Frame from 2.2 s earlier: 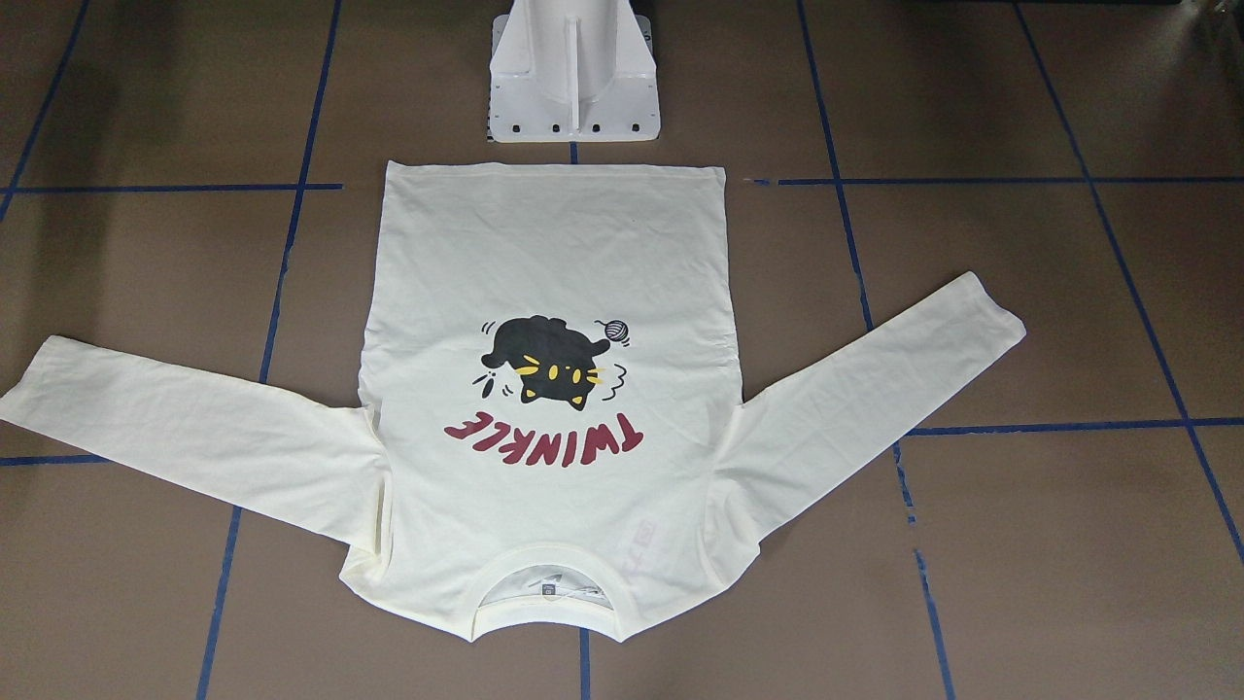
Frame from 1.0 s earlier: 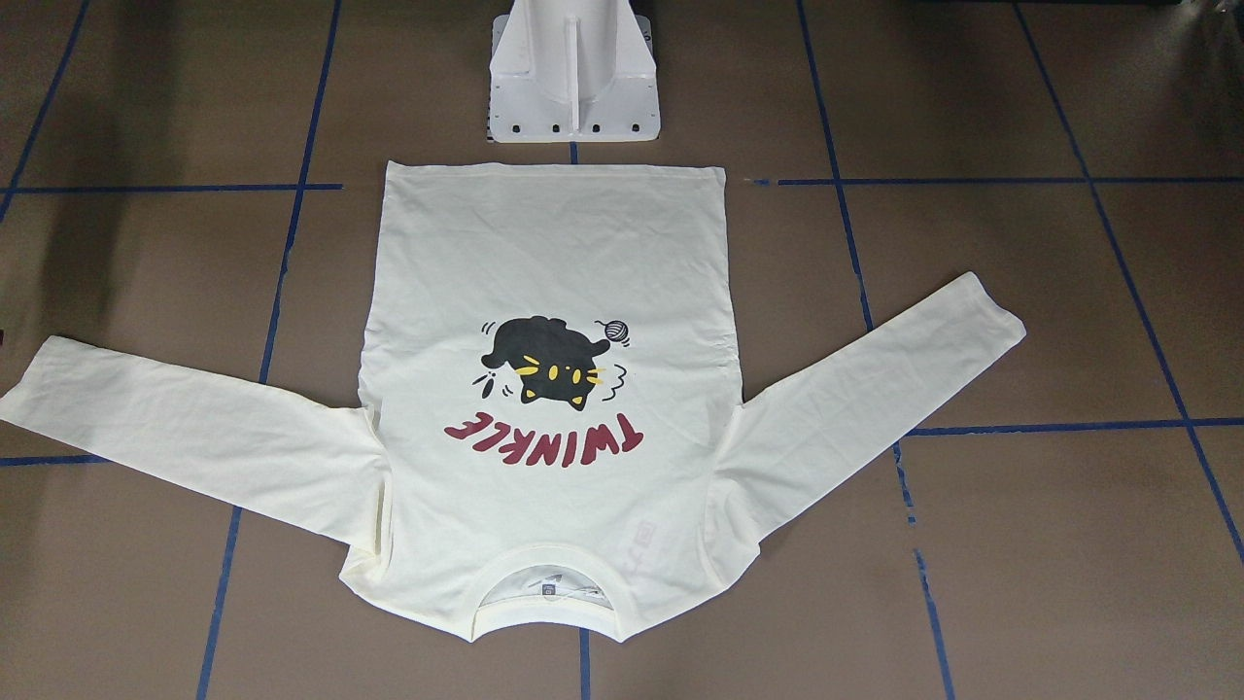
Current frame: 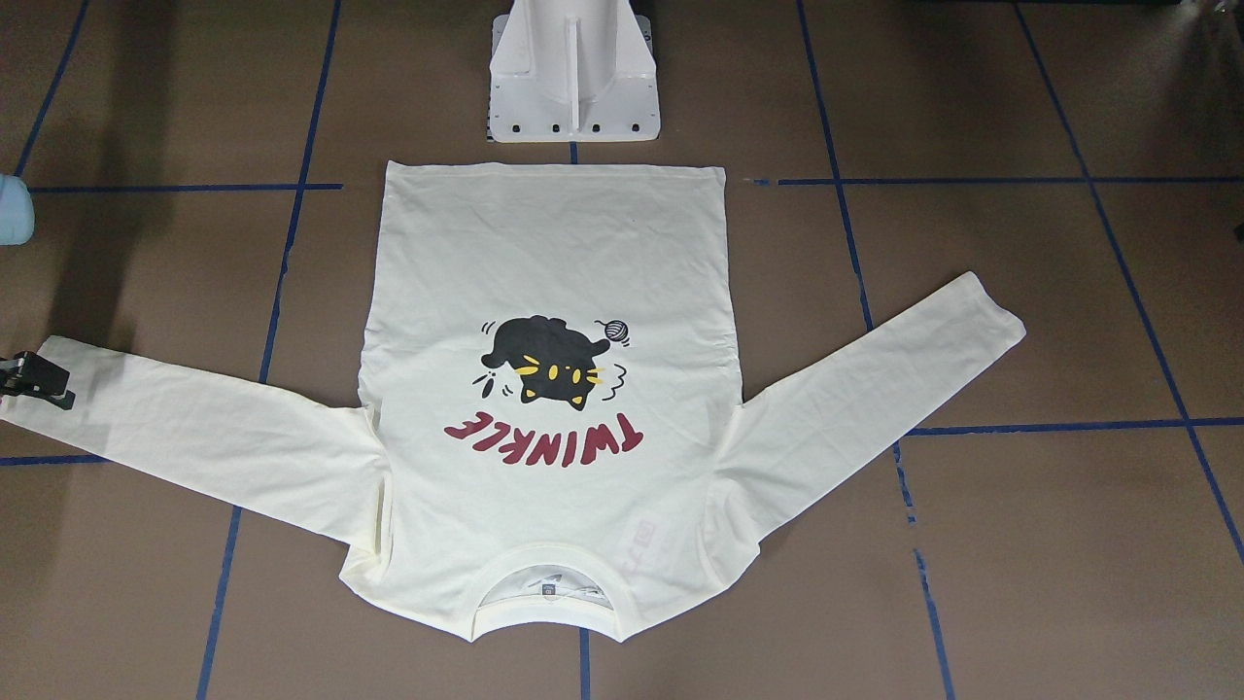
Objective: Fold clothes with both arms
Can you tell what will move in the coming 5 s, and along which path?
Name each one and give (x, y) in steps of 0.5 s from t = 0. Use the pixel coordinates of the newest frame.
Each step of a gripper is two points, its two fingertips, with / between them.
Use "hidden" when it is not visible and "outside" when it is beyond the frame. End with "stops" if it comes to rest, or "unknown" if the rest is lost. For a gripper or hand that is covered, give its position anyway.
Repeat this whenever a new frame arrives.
cream long-sleeve shirt: (537, 399) (538, 399) (539, 399) (548, 399) (577, 400) (588, 399) stops
robot's left gripper: outside/(1238, 242) outside/(1235, 243) outside/(1234, 243) outside/(1233, 242) outside/(1231, 242) outside/(1218, 241) (1176, 288)/(1115, 268) (1073, 331)/(1015, 329) (1053, 339)/(1000, 339) (1025, 334)/(990, 335) (980, 316)/(979, 316)
robot's right gripper: (49, 415)/outside (29, 420)/outside (5, 422)/(3, 423) (89, 397)/(88, 397) (486, 398)/(485, 398) (716, 391)/(712, 391) (770, 387)/(727, 385) (528, 372)/(457, 360) (341, 336)/(274, 328) (332, 333)/(264, 326) (329, 333)/(261, 325)

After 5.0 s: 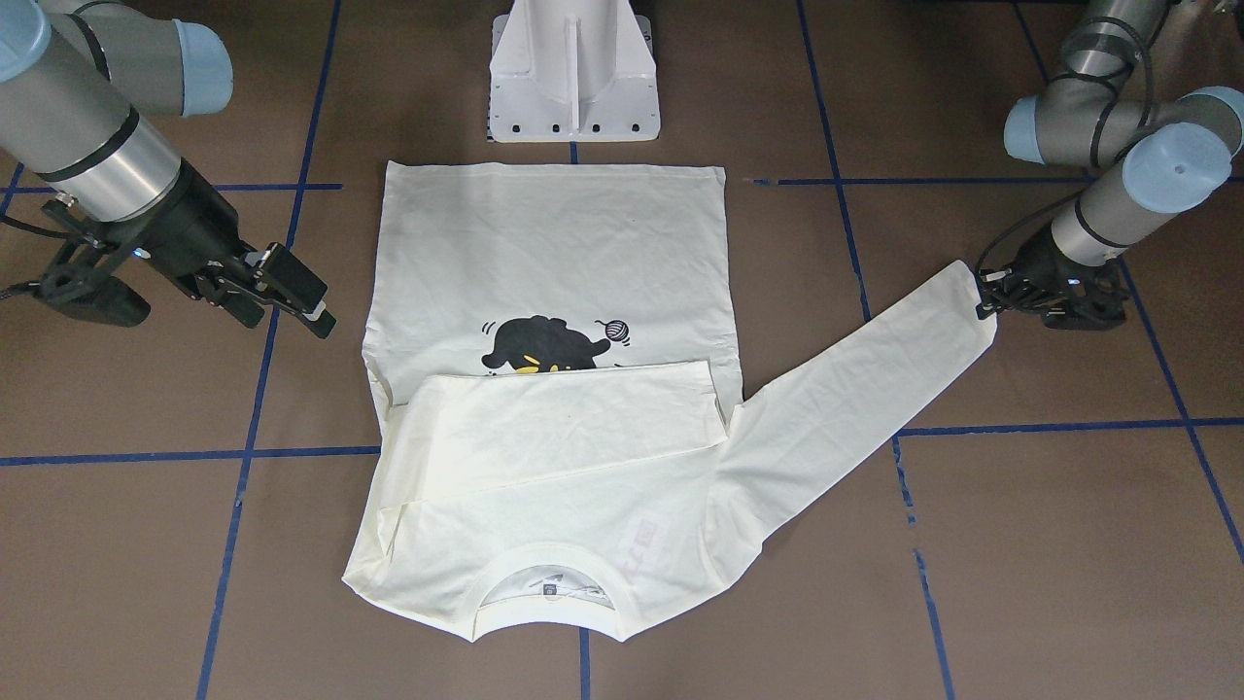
cream long-sleeve shirt: (591, 397) (580, 400) (569, 403) (559, 404) stops
robot's left gripper: (982, 317)/(981, 317) (916, 303)/(915, 303) (706, 333)/(704, 333) (453, 383)/(450, 383) (421, 380)/(398, 380) (545, 348)/(485, 343) (694, 348)/(645, 344) (719, 362)/(672, 361) (720, 363)/(673, 362) (722, 363)/(674, 362) (732, 319)/(685, 322)
robot's right gripper: (329, 333)/(262, 325) (290, 335)/(225, 325) (164, 330)/(95, 325) (108, 324)/(38, 321) (115, 323)/(45, 319) (251, 308)/(184, 300) (409, 224)/(357, 211) (426, 187)/(383, 170) (417, 178)/(381, 163) (400, 175)/(392, 172) (399, 171)/(398, 171)

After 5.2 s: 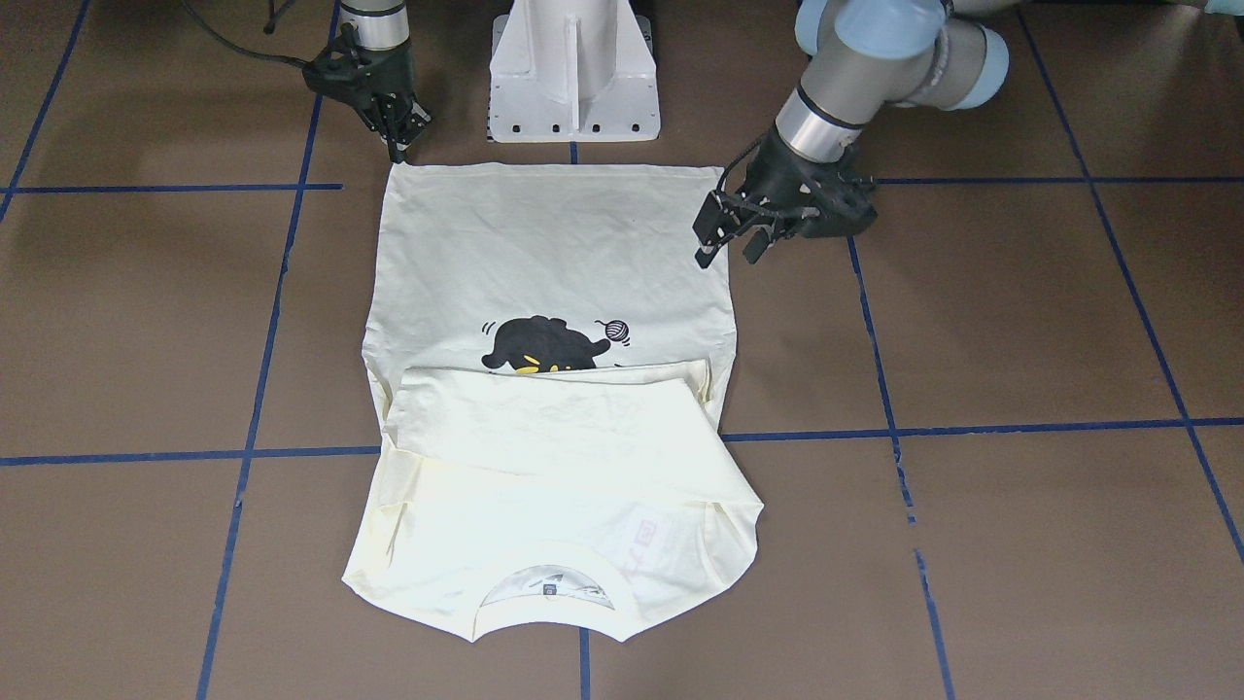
cream long-sleeve shirt: (554, 402) (554, 402) (554, 402) (554, 402) (554, 402) (555, 400) (556, 397) (557, 393) (558, 390) (560, 408) (562, 433)
robot's left gripper: (746, 260)/(701, 264) (740, 187)/(704, 198) (736, 171)/(705, 182) (730, 168)/(701, 178) (729, 172)/(704, 181) (718, 173)/(709, 177) (704, 162)/(702, 162) (702, 105)/(701, 105) (705, 188)/(704, 189) (750, 344)/(748, 345) (782, 445)/(780, 446)
robot's right gripper: (402, 166)/(402, 166) (401, 163)/(401, 163) (399, 163)/(398, 163) (398, 164)/(398, 164) (398, 164)/(398, 163) (399, 163)/(399, 163) (402, 157)/(401, 157) (392, 113)/(391, 113) (398, 178)/(397, 178) (357, 325)/(356, 324) (337, 451)/(337, 451)

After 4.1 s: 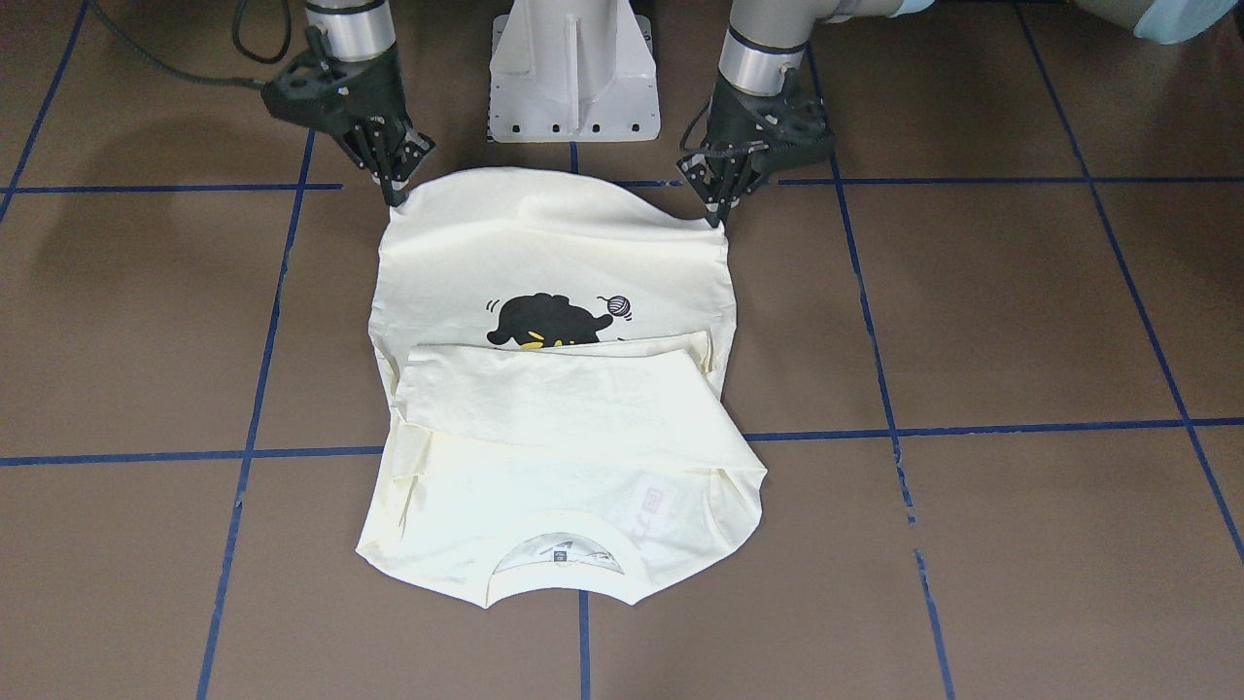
cream long-sleeve shirt: (558, 389) (560, 414) (563, 439) (564, 452) (564, 453) (564, 453) (564, 453) (564, 453) (564, 453) (564, 453) (536, 417)
robot's left gripper: (714, 226)/(713, 226) (764, 381)/(762, 381) (778, 460)/(776, 461) (772, 497)/(770, 498) (785, 502)/(765, 507) (810, 503)/(780, 510) (827, 461)/(797, 464) (828, 458)/(798, 461) stops
robot's right gripper: (397, 214)/(397, 214) (343, 363)/(343, 363) (340, 469)/(340, 469) (361, 506)/(361, 506) (398, 510)/(368, 497) (389, 439)/(348, 423) (392, 366)/(354, 345) (401, 346)/(366, 325) (408, 340)/(376, 321) (400, 329)/(395, 327) (389, 306)/(389, 306)

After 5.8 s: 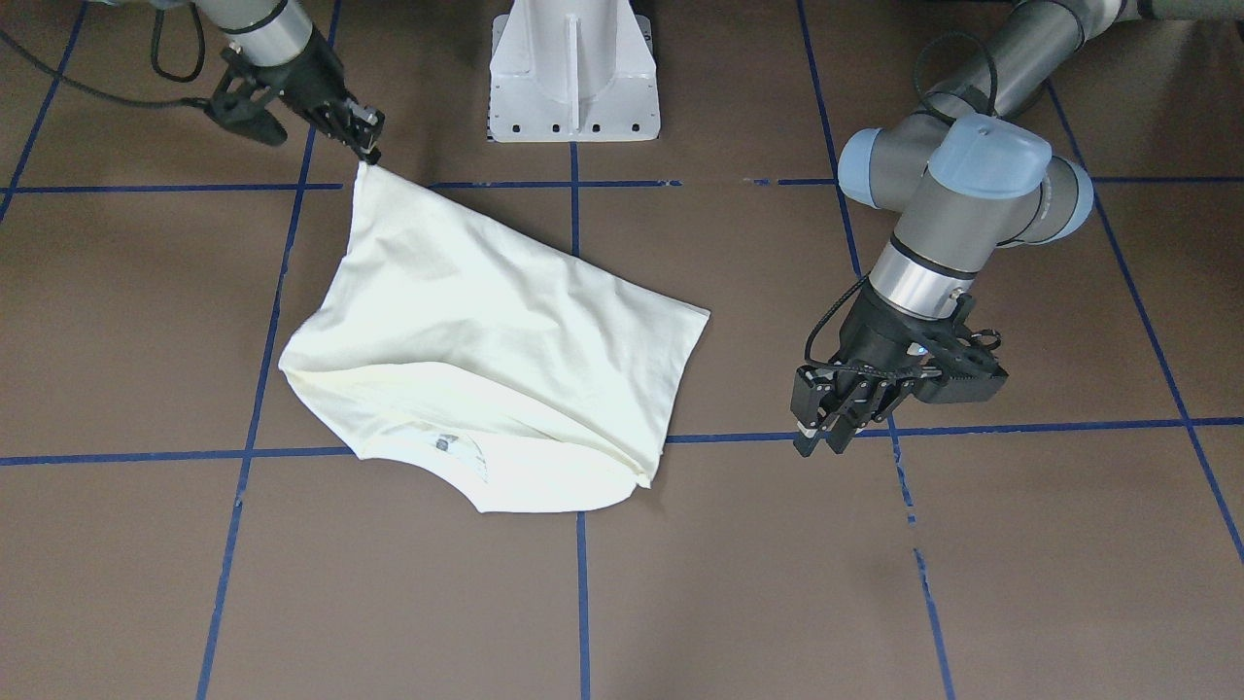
cream long-sleeve shirt: (488, 356) (465, 255) (463, 245) stops
robot's left gripper: (816, 431)/(782, 431) (728, 339)/(694, 337) (660, 252)/(627, 258) (647, 253)/(614, 260) (647, 264)/(619, 271) (645, 277)/(644, 277) (667, 297)/(667, 297) (666, 275)/(634, 283) stops
robot's right gripper: (401, 65)/(401, 65) (425, 60)/(394, 52) (361, 142)/(313, 124) (335, 180)/(285, 162) (333, 191)/(284, 171) (345, 197)/(295, 177) stops

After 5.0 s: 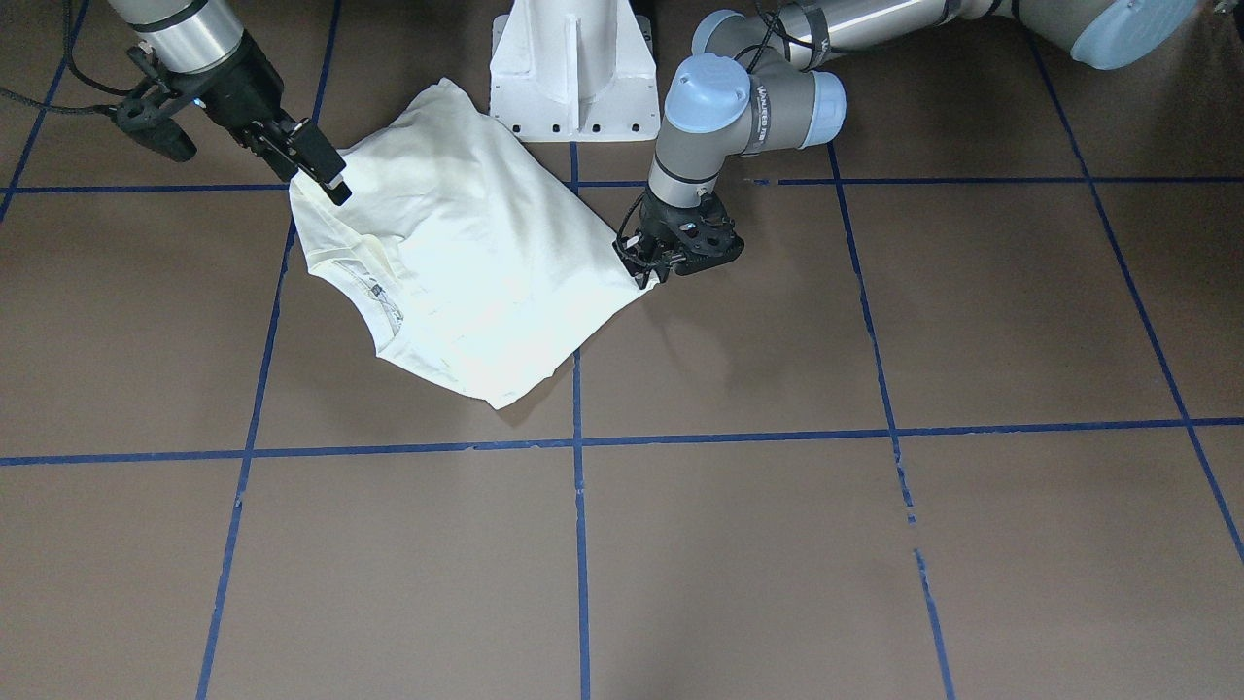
cream long-sleeve shirt: (463, 245) (463, 245) (507, 285) (542, 351) (552, 373) stops
robot's left gripper: (660, 280)/(637, 288) (646, 281)/(644, 282) (674, 331)/(671, 332) (674, 481)/(672, 482) (674, 500)/(644, 506) (679, 437)/(644, 439) (689, 433)/(654, 436) (691, 433)/(656, 436) (692, 431)/(656, 434) (697, 344)/(665, 347) (677, 228)/(647, 233)
robot's right gripper: (346, 203)/(296, 183) (346, 204)/(296, 183) (347, 208)/(298, 187) (372, 229)/(322, 208) (445, 241)/(394, 221) (496, 220)/(446, 203) (496, 228)/(450, 210) (489, 231)/(456, 218) (476, 224)/(475, 224) (478, 210)/(477, 209) (472, 206)/(471, 206)

